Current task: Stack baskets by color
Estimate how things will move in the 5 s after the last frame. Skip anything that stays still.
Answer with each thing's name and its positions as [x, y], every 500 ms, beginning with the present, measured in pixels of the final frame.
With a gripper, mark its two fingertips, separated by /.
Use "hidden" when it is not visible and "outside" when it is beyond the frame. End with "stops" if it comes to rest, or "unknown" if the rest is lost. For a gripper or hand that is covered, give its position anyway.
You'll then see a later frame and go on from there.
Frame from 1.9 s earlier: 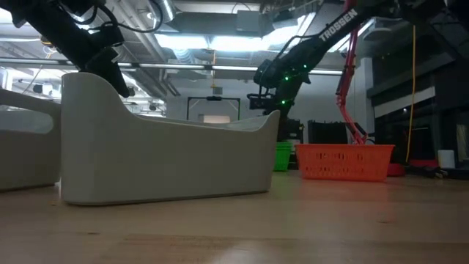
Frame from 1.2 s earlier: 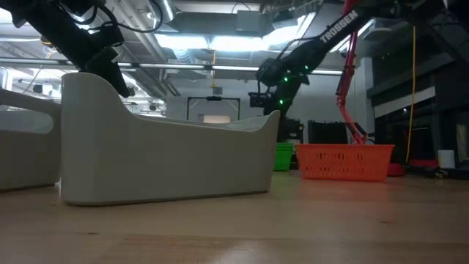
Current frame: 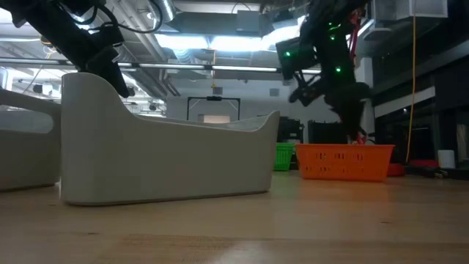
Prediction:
orange plastic basket: [344, 162] [341, 148] [339, 161] [339, 161] [339, 162] [291, 127] [218, 58] [203, 105] [205, 112] [204, 122] hidden
robot's left gripper: [130, 94]/[130, 94] [129, 94]/[130, 94] [129, 95]/[130, 95] [129, 95]/[130, 95] [129, 95]/[130, 95] [129, 95]/[130, 95] [130, 89]/[131, 88] [139, 73]/[140, 72] [148, 69]/[148, 68] stops
robot's right gripper: [353, 143]/[351, 141] [335, 159]/[333, 157] [318, 145]/[317, 144] [331, 149]/[329, 149] [323, 167]/[321, 166] [271, 120]/[271, 120] [221, 47]/[221, 47] [203, 100]/[203, 100] [206, 109]/[206, 109] [207, 119]/[207, 119] [207, 115]/[209, 114]

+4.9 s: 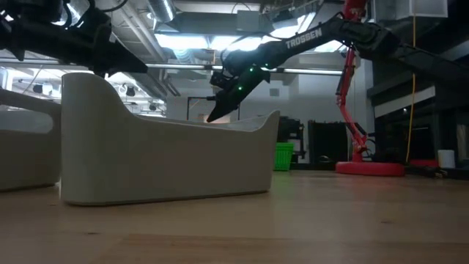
gray plastic basket: [23, 141] [23, 141] [23, 141] [23, 141] [23, 141] [23, 141] [23, 141] [25, 136] [29, 123] [34, 109] [64, 102]
robot's left gripper: [148, 69]/[148, 68] [147, 74]/[147, 73] [146, 78]/[146, 77] [146, 78]/[146, 77] [146, 78]/[146, 77] [146, 70]/[146, 69] [129, 68]/[127, 67] [71, 84]/[55, 75] [51, 130]/[33, 125] [18, 144]/[17, 143] [121, 53]/[121, 53]
robot's right gripper: [208, 119]/[209, 119] [239, 93]/[240, 97] [249, 92]/[245, 97] [219, 141]/[219, 141] [218, 149]/[218, 147] [231, 127]/[230, 127] [321, 70]/[318, 76] [358, 61]/[355, 69] [360, 71]/[357, 78] [358, 70]/[355, 78] [356, 71]/[353, 78]

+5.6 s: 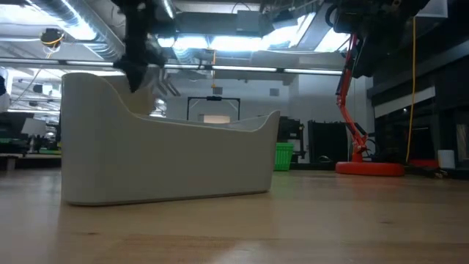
gray plastic basket: [115, 95] [117, 103] [118, 111] [118, 128] hidden hidden hidden hidden hidden hidden hidden
gray plastic basket: [166, 148] [166, 148] [166, 148] [166, 148] [166, 148] [166, 148] [166, 148] [166, 148] [166, 148] [165, 148] [149, 139]
robot's left gripper: [137, 91]/[137, 91] [146, 101]/[146, 101] [140, 107]/[140, 107] [140, 121]/[140, 121] [141, 131]/[140, 131] [153, 116]/[151, 117] [189, 98]/[190, 96] [153, 75]/[151, 72] [182, 79]/[182, 72] [168, 121]/[170, 120] [165, 155]/[165, 155]
robot's right gripper: [356, 71]/[353, 78] [349, 71]/[346, 77] [350, 71]/[346, 77] [350, 71]/[346, 77] [352, 72]/[348, 78] [352, 72]/[348, 78] [354, 73]/[350, 80] [359, 76]/[354, 82] [362, 74]/[356, 80] [366, 72]/[360, 78] [366, 71]/[360, 78]

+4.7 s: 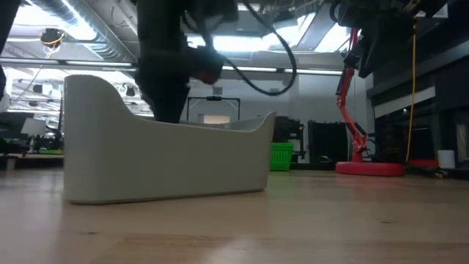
gray plastic basket: [165, 147] [138, 134] [159, 65] [143, 83] [127, 100] [114, 119] [118, 133] [119, 139] stops
robot's left gripper: [167, 140]/[168, 141] [170, 130]/[170, 130] [176, 60]/[176, 60] [141, 88]/[141, 88] [135, 108]/[135, 108] [134, 116]/[134, 116] [136, 125]/[136, 125] [140, 119]/[137, 119] [130, 120]/[130, 119] [110, 105]/[110, 105] [89, 137]/[89, 137]
robot's right gripper: [367, 72]/[360, 78] [366, 71]/[360, 78] [366, 72]/[359, 78] [363, 70]/[357, 77] [358, 69]/[352, 75] stops

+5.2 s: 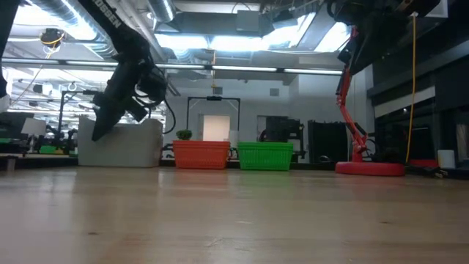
robot's left gripper: [98, 140]/[98, 140] [97, 138]/[97, 138] [102, 122]/[102, 122] [131, 90]/[131, 90] [129, 45]/[129, 45] [133, 67]/[133, 67] [135, 83]/[135, 83] [134, 75]/[134, 75] stops
robot's right gripper: [356, 68]/[350, 74] [356, 68]/[350, 74] [356, 68]/[350, 74] [357, 67]/[350, 73] [334, 60]/[330, 65] [361, 26]/[353, 34] [393, 9]/[381, 18] [397, 23]/[386, 30] [397, 36]/[386, 42] [446, 53]/[426, 57] [397, 45]/[388, 49]

